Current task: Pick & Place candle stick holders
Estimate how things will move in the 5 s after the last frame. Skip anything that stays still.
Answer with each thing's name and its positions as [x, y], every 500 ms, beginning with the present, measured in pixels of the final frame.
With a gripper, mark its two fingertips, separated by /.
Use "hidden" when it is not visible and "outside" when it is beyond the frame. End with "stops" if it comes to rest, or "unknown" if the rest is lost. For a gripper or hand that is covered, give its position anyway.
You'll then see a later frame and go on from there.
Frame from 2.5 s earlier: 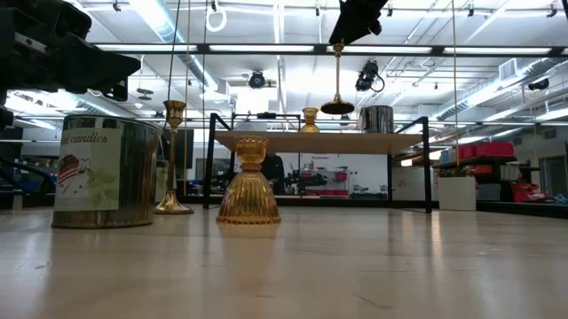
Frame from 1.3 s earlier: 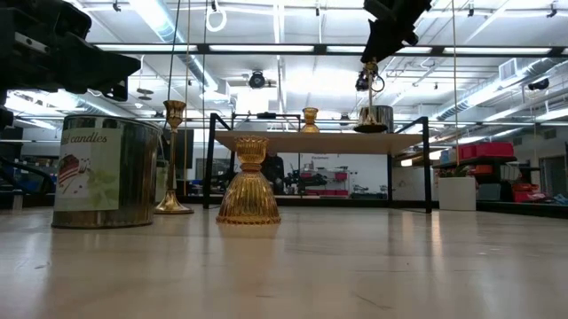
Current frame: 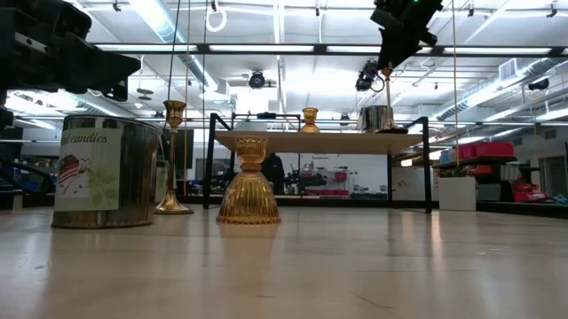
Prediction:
robot's right gripper: [378, 70]/[386, 71] [380, 74]/[388, 75] [376, 71]/[391, 75] [372, 42]/[389, 50] [342, 41]/[357, 46] [334, 58]/[349, 61] [347, 49]/[362, 54] [370, 71]/[389, 73] [377, 102]/[394, 106] [382, 113]/[395, 117] [384, 114]/[390, 115]

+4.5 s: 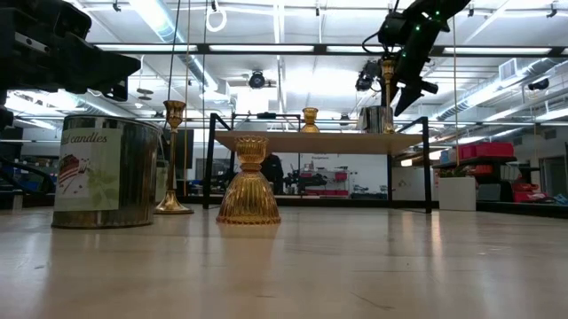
silver candle tin with label: [376, 123] [375, 123] [374, 123] [373, 122] [371, 122] [368, 122] [367, 122] [367, 122] [358, 120] [353, 119] [352, 119]
robot's right gripper: [382, 113]/[395, 117] [384, 114]/[390, 115] [384, 114]/[385, 114] [378, 112]/[379, 112] [373, 109]/[375, 109] [370, 102]/[377, 106] [393, 119]/[394, 119] [381, 132]/[381, 132] [369, 126]/[369, 126] [366, 123]/[366, 123] [362, 103]/[362, 103]

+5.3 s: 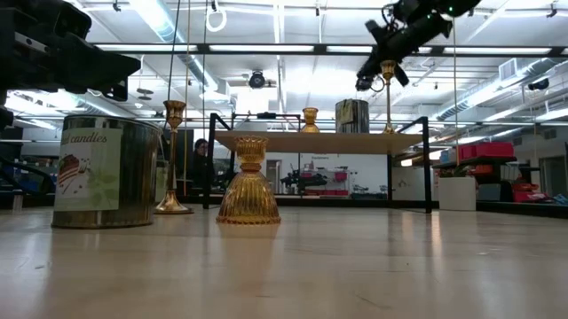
robot's right gripper: [356, 75]/[356, 75] [346, 49]/[346, 49] [336, 39]/[336, 39] [321, 61]/[321, 61] [328, 88]/[328, 88] [334, 95]/[334, 95] [345, 99]/[345, 99] [348, 100]/[348, 100] [348, 105]/[348, 105] [345, 105]/[345, 105] [338, 103]/[338, 103]

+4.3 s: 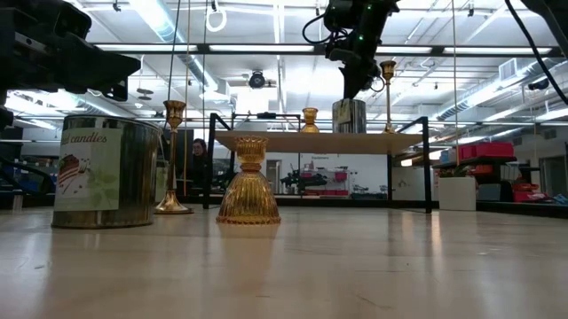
robot's right gripper: [346, 105]/[346, 105] [339, 103]/[339, 103] [339, 101]/[339, 101] [344, 102]/[344, 102] [337, 99]/[337, 99] [351, 103]/[351, 103] [346, 102]/[346, 102] [346, 101]/[346, 101] [351, 104]/[351, 104] [347, 107]/[347, 107] [339, 104]/[339, 104]

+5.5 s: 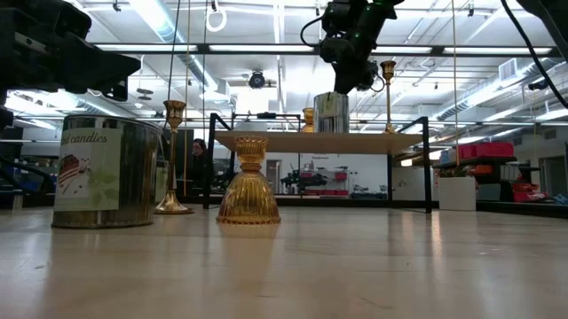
silver candle tin with label: [331, 114] [330, 114] [329, 114] [327, 113] [319, 112] stops
robot's right gripper: [334, 101]/[334, 101] [330, 98]/[330, 98] [335, 97]/[335, 97] [349, 110]/[349, 110] [333, 107]/[333, 107] [320, 83]/[320, 83] [297, 50]/[297, 50] [300, 28]/[300, 28] [331, 26]/[331, 26] [353, 9]/[353, 9] [363, 11]/[363, 11]

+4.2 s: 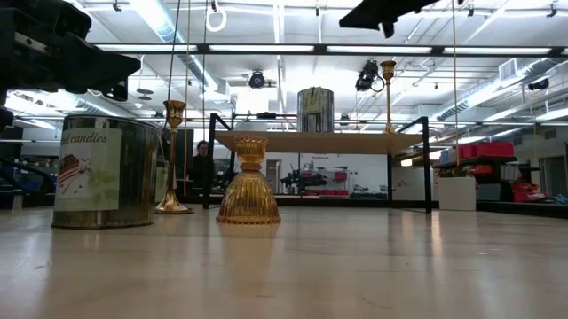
robot's right gripper: [340, 23]/[340, 23] [359, 5]/[359, 5] [368, 16]/[368, 16] [403, 24]/[403, 24] [426, 43]/[426, 43] [440, 62]/[440, 62] [454, 58]/[454, 58] [456, 78]/[456, 78] [458, 70]/[458, 70] stops

